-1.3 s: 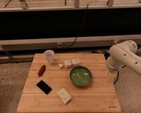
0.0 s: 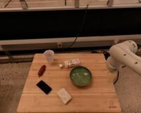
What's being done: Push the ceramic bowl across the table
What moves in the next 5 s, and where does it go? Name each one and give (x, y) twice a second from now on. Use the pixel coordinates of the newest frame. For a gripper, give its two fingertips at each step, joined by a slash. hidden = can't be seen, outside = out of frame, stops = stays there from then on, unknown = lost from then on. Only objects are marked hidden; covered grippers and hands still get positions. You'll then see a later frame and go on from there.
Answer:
robot's right gripper: (109, 82)/(105, 66) (106, 82)/(102, 67) (102, 82)/(97, 68) (99, 82)/(94, 68) (96, 80)/(93, 73) (92, 77)/(92, 76) (92, 77)/(91, 76) (91, 78)/(90, 77) (88, 79)/(87, 78) (84, 80)/(83, 79) (82, 80)/(81, 79)

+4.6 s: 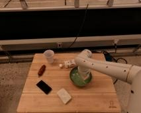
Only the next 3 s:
green ceramic bowl: (81, 76) (81, 76) (81, 76) (81, 76) (81, 76) (79, 78) (76, 79)
robot's right gripper: (84, 80)/(83, 79) (82, 80)/(81, 80) (80, 81)/(79, 80) (79, 81)/(78, 81) (77, 82)/(76, 81) (72, 84)/(71, 83) (68, 85)/(67, 84)

